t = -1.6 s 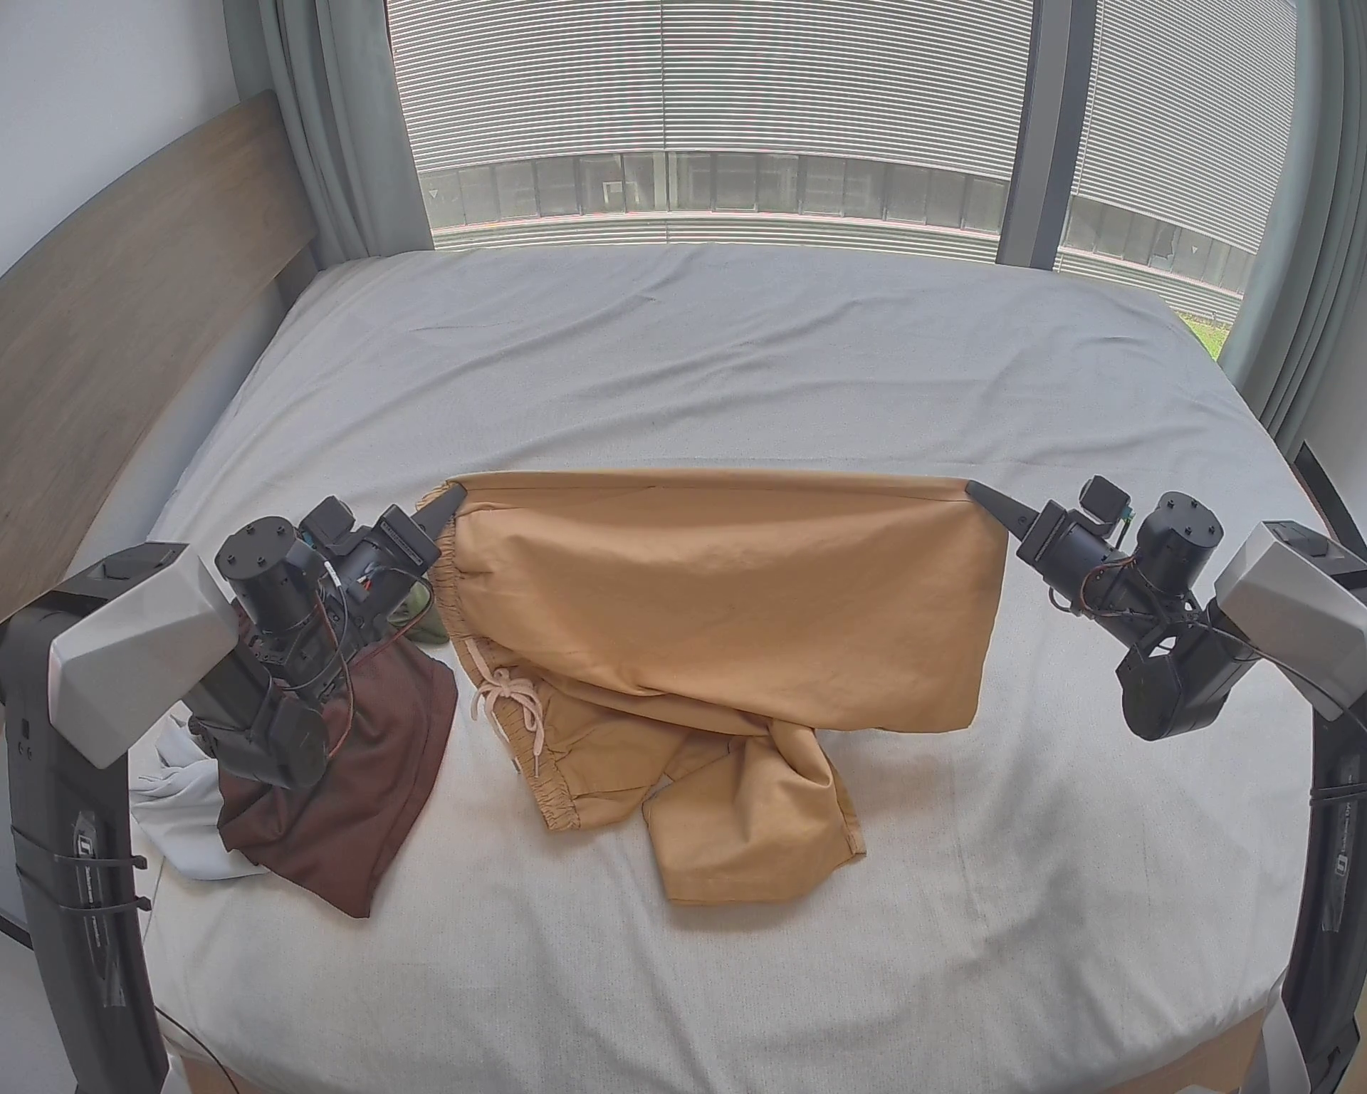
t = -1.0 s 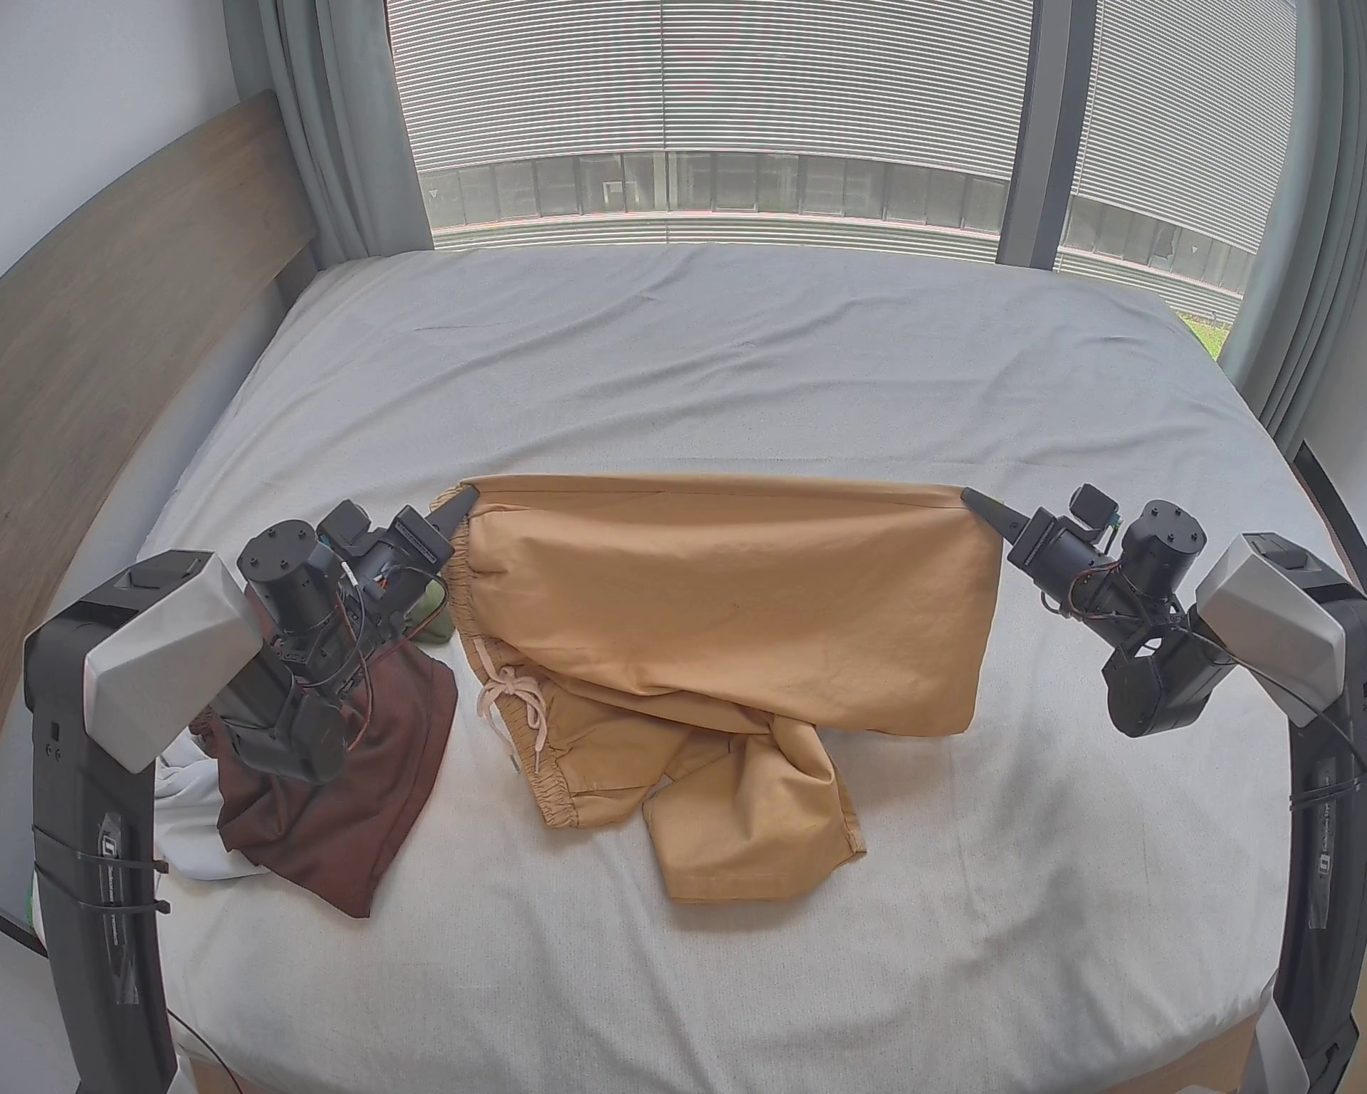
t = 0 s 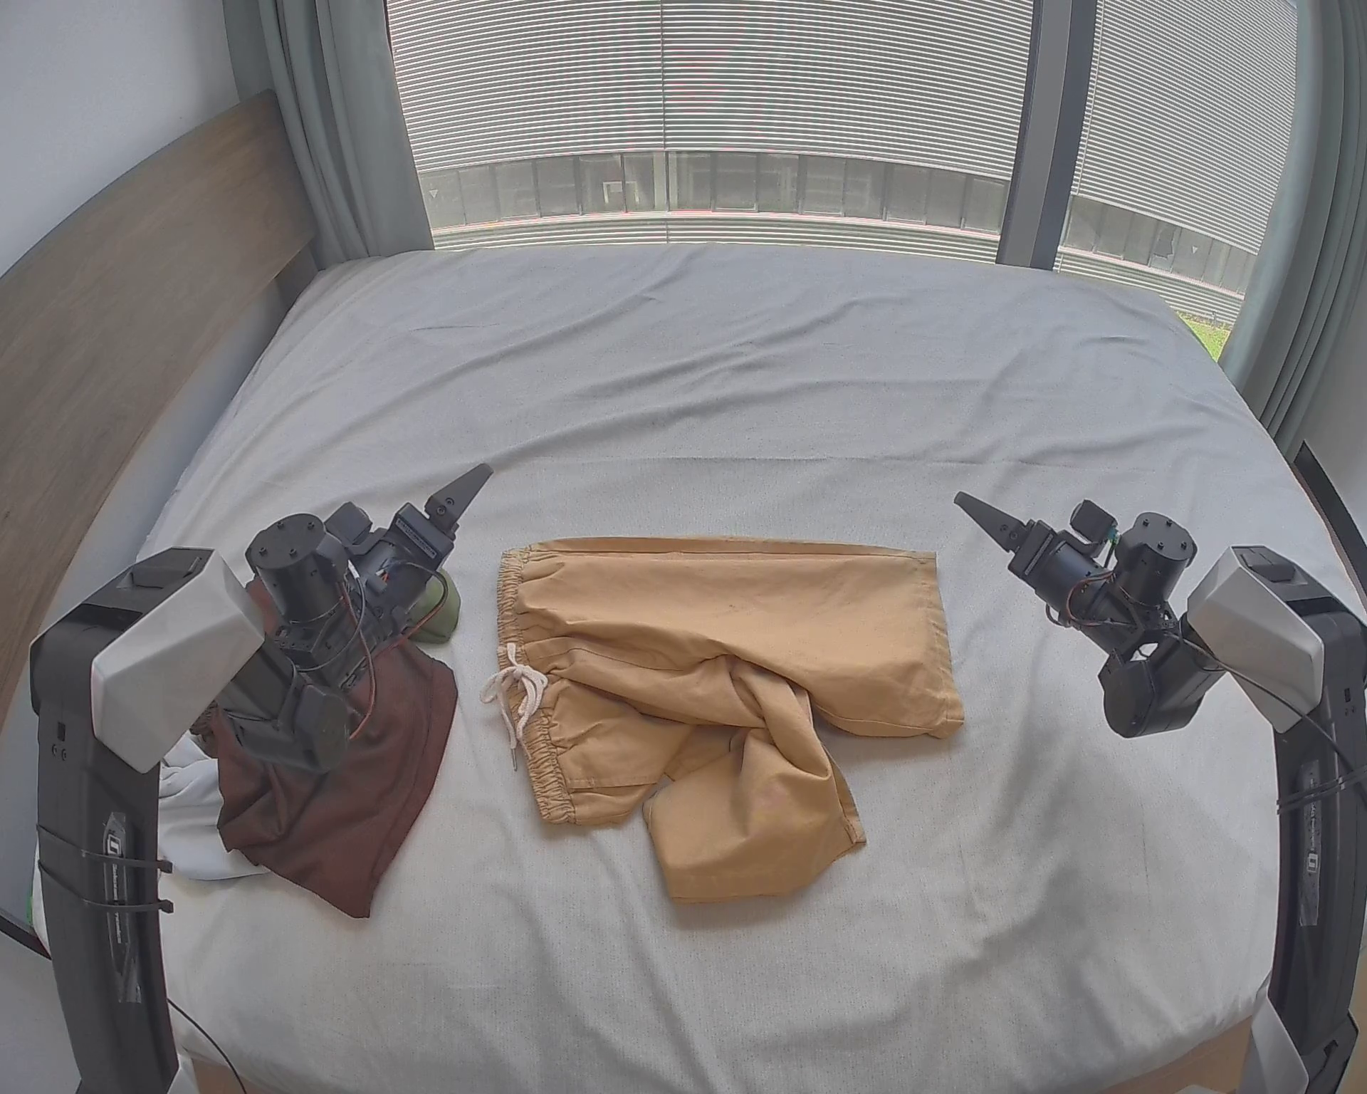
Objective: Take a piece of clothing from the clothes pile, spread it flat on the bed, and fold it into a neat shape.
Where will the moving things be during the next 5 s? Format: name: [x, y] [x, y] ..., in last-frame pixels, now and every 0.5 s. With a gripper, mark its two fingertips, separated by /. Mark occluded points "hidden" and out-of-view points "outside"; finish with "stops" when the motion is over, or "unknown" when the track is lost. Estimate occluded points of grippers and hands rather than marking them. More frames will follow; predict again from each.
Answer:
robot's left gripper: [452, 521]/[485, 470] [446, 600]/[484, 551] [428, 680]/[482, 653] [458, 727]/[516, 705] [481, 753]/[541, 734] [483, 754]/[542, 735] [482, 754]/[542, 735] [492, 766]/[552, 748] [509, 788]/[573, 775] [529, 797]/[593, 785] [561, 790]/[567, 789]
robot's right gripper: [963, 494]/[993, 518] [953, 592]/[992, 605] [910, 700]/[955, 699] [890, 771]/[937, 767] [863, 815]/[913, 803] [830, 841]/[881, 824] [831, 839]/[857, 829] [852, 831]/[855, 830] [870, 812]/[873, 812] stops

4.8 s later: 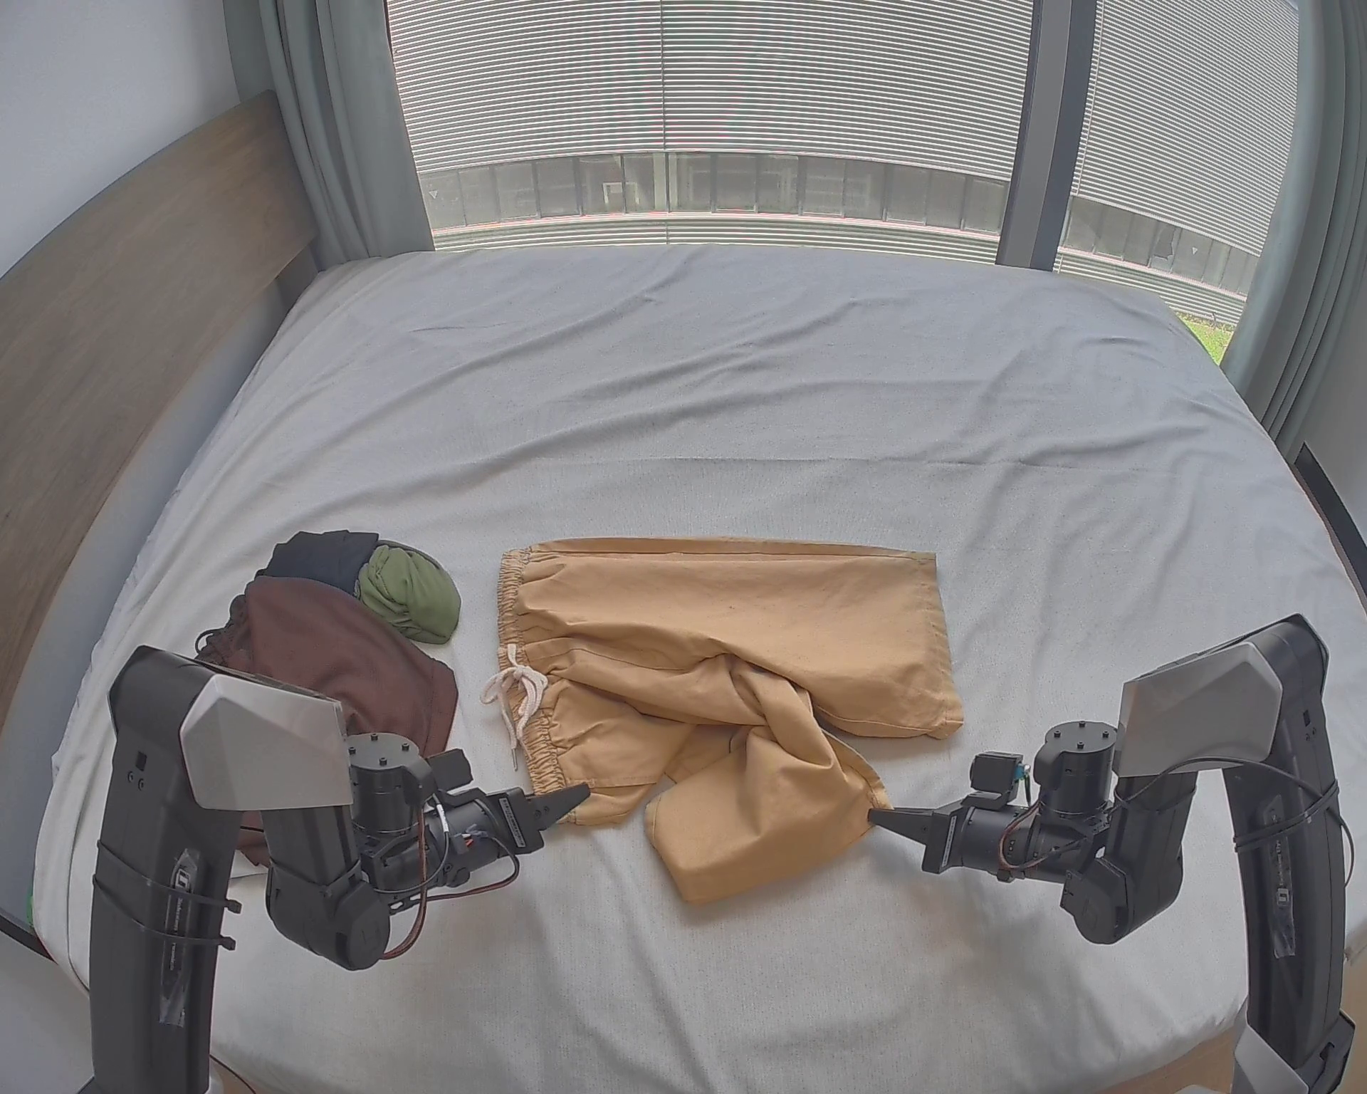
robot's left gripper: [541, 794]/[586, 786] [554, 791]/[559, 790] [493, 769]/[497, 768] stops
robot's right gripper: [873, 808]/[876, 808] [880, 815]/[882, 814] [932, 778]/[935, 777] [959, 732]/[961, 731] [938, 738]/[961, 734] [887, 802]/[933, 790] [840, 825]/[886, 807] [821, 846]/[864, 822] [831, 839]/[868, 811] [840, 848]/[875, 821] [870, 835]/[872, 833]

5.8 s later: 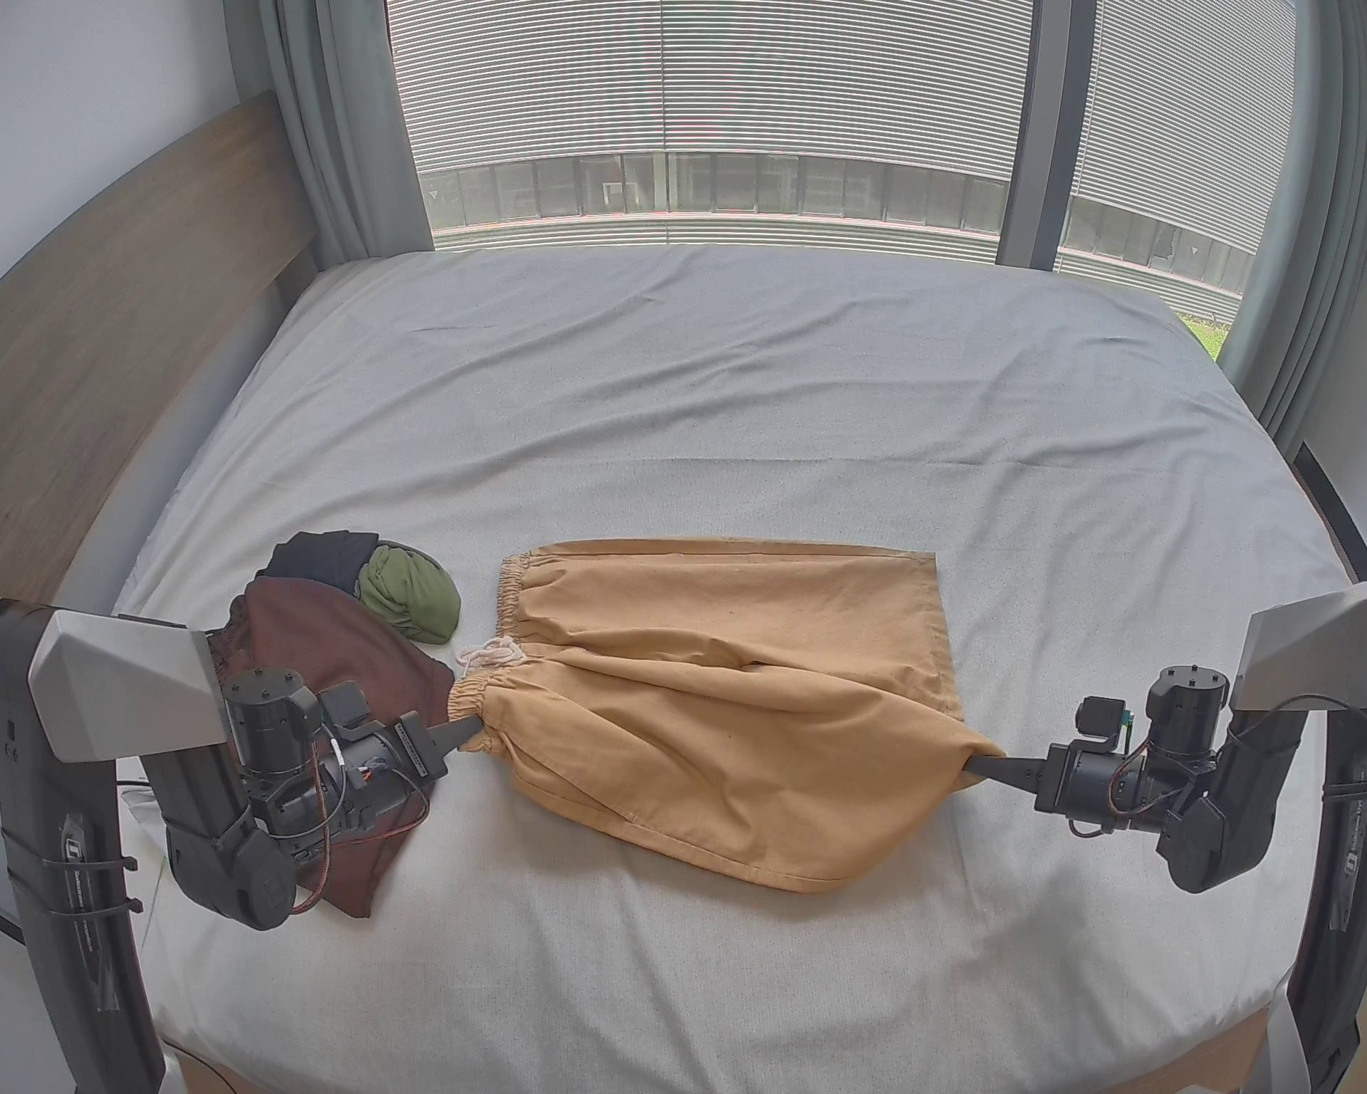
tan drawstring shorts: [731, 697] [732, 702] [733, 703] [734, 705] [737, 707] [737, 707] [738, 708] [738, 709] [739, 710] [733, 726] [722, 753]
robot's left gripper: [472, 722]/[475, 720] [488, 739]/[491, 737] [490, 742]/[494, 740] [489, 740]/[493, 738] [489, 739]/[493, 737] [490, 739]/[494, 737] [489, 740]/[493, 738] [490, 740]/[493, 738] [490, 740]/[493, 738] [476, 770]/[480, 768] [448, 830]/[452, 828]
robot's right gripper: [967, 759]/[969, 759] [948, 772]/[950, 772] [920, 806]/[953, 801] [881, 851]/[916, 834] [890, 860]/[920, 840] [898, 859]/[926, 838] [883, 889]/[915, 864] [884, 898]/[916, 872] [904, 890]/[905, 889] [927, 899]/[929, 898] [946, 913]/[948, 912]

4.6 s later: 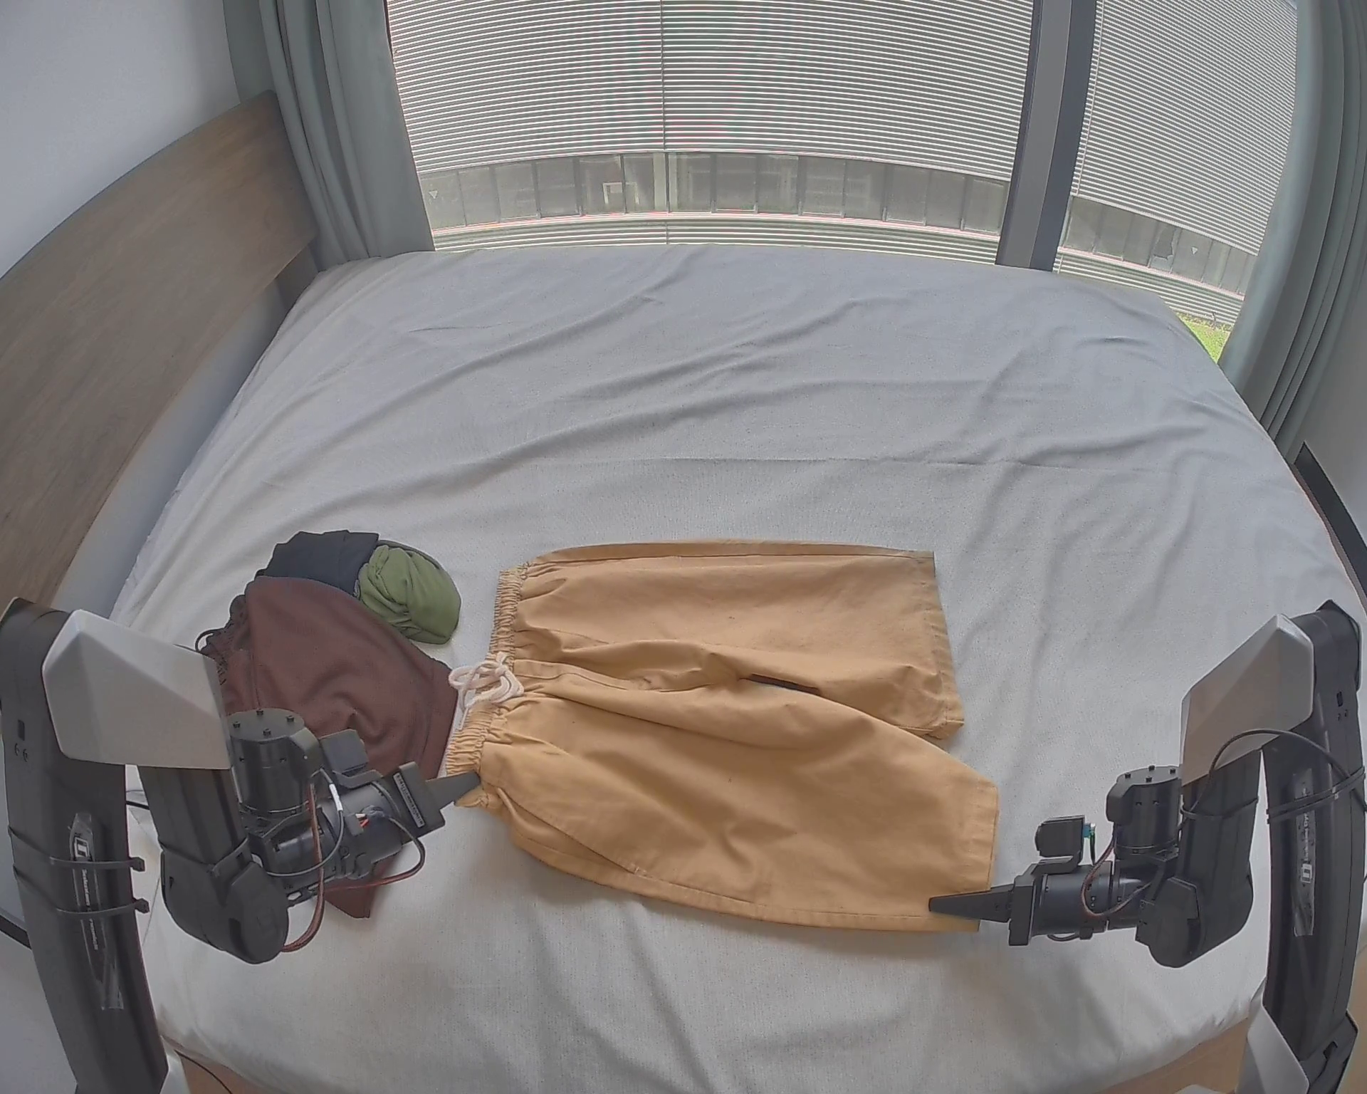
tan drawstring shorts: [733, 729] [720, 756] stops
robot's left gripper: [470, 777]/[474, 775] [447, 835]/[452, 834] [450, 853]/[454, 851] [447, 855]/[452, 854] [427, 857]/[466, 845] [417, 840]/[477, 821] [423, 839]/[482, 822] [426, 841]/[486, 825] stops
robot's right gripper: [932, 900]/[933, 899] [948, 914]/[949, 914] [951, 924]/[953, 923] [953, 927]/[954, 926] [940, 933]/[965, 918] [952, 843]/[985, 839] [948, 758]/[982, 766] [925, 768]/[961, 773] [942, 759]/[945, 759] [954, 731]/[956, 732] [958, 708]/[960, 709]

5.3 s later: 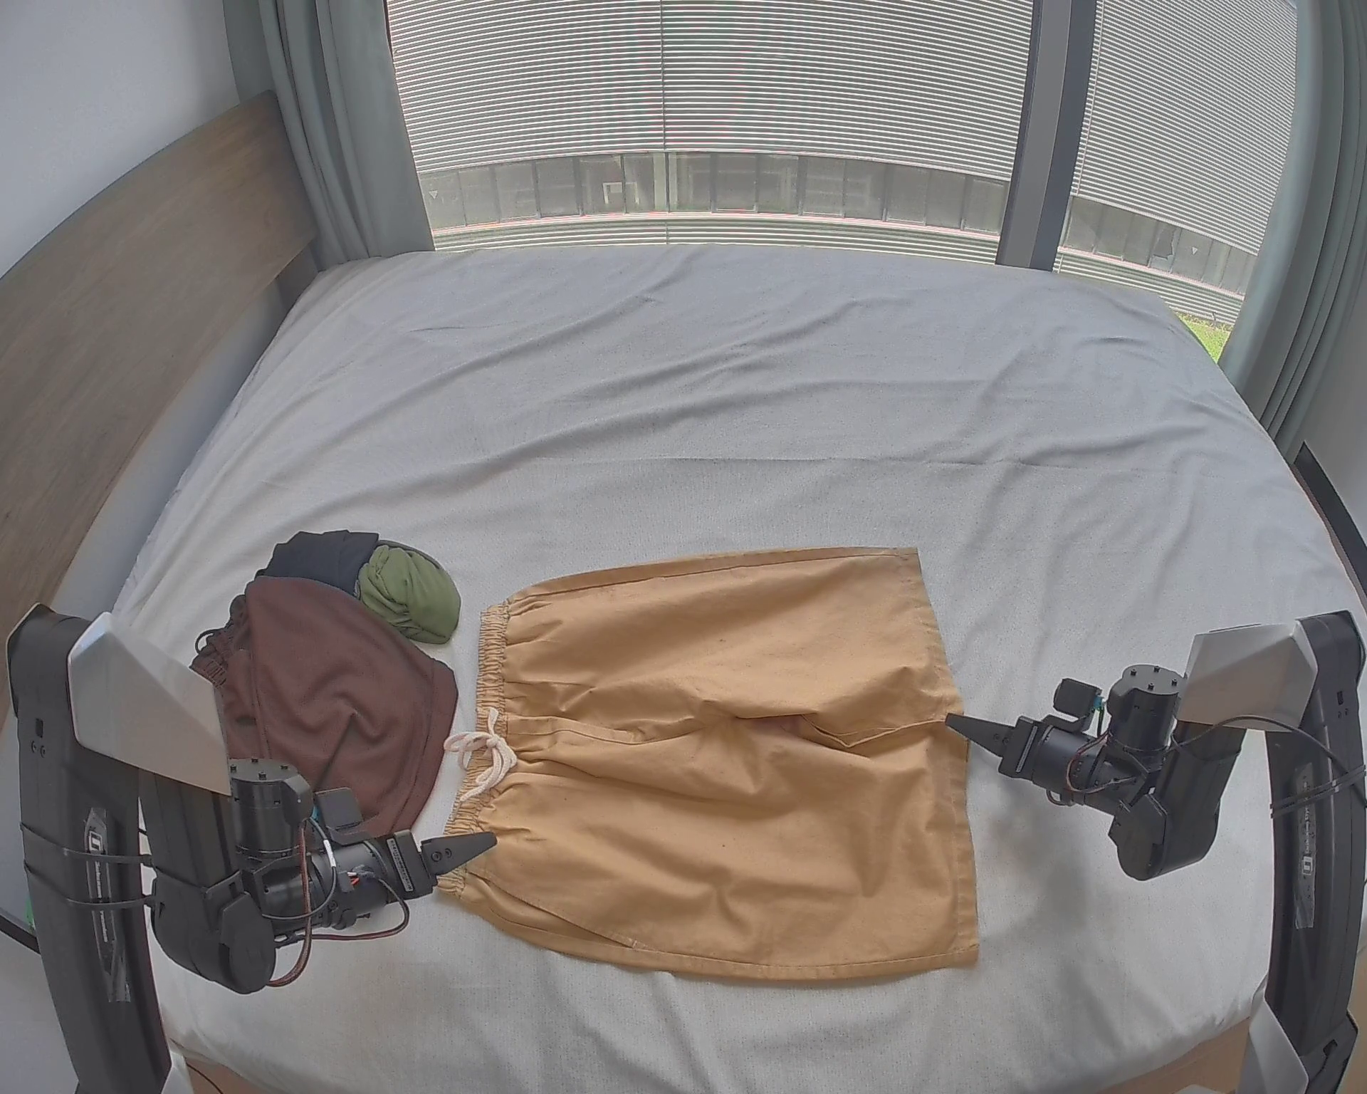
robot's left gripper: [430, 853]/[491, 837] [429, 866]/[490, 850] [438, 876]/[501, 862] [467, 871]/[471, 870] stops
robot's right gripper: [952, 714]/[970, 717] [957, 708]/[997, 716] [959, 699]/[1000, 706] [958, 722]/[1001, 722] [932, 835]/[981, 821] [939, 918]/[989, 901] [924, 951]/[975, 930] [918, 958]/[969, 941] [917, 952]/[967, 934] [930, 950]/[962, 939] [950, 941]/[953, 940]

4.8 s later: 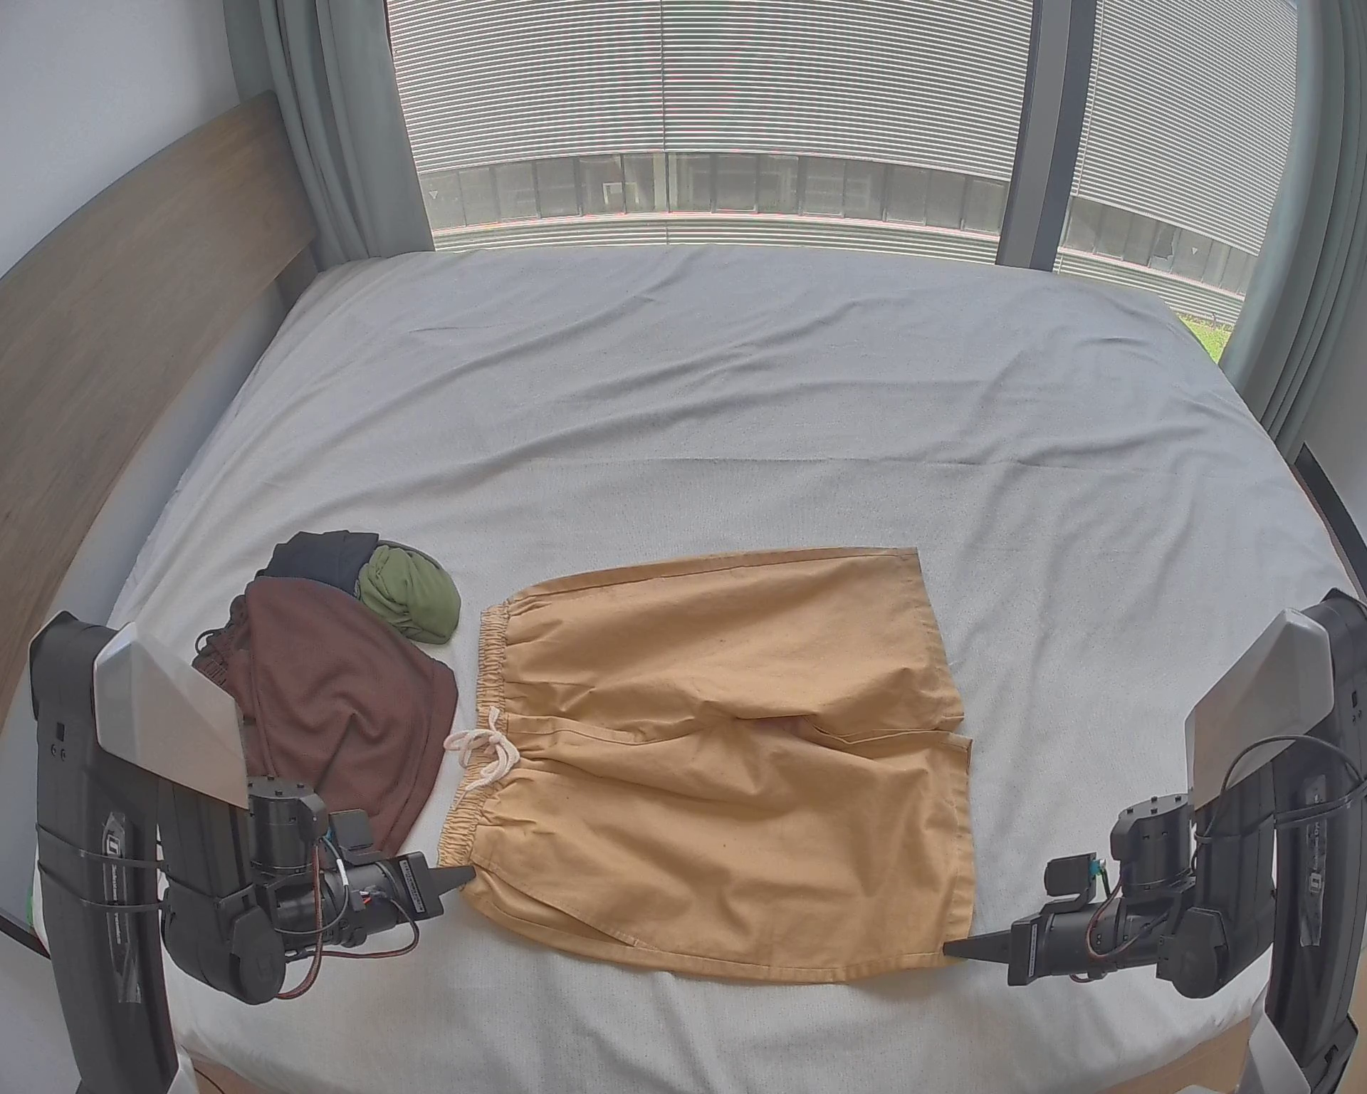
tan drawstring shorts: [720, 767] [720, 767] [718, 778] [718, 786] [720, 769] [713, 731] [713, 707] [722, 688] [726, 682] [728, 672] [729, 659]
robot's left gripper: [467, 872]/[472, 871] [465, 875]/[470, 873] [462, 892]/[467, 891] [461, 924]/[466, 924] [464, 868]/[469, 868] [454, 792]/[458, 790] [443, 757]/[447, 754] [460, 737]/[464, 733] [463, 734]/[467, 730] [456, 712]/[459, 708] [454, 701]/[458, 696]
robot's right gripper: [947, 944]/[950, 943] [961, 935]/[964, 934] [968, 950]/[971, 949] [974, 946]/[977, 945] [985, 885]/[987, 884] [999, 803]/[1001, 802] [1003, 753]/[1005, 753] [1001, 679]/[1003, 679] [999, 637]/[1001, 638] [1003, 579]/[1005, 580] [1007, 534]/[1009, 536]

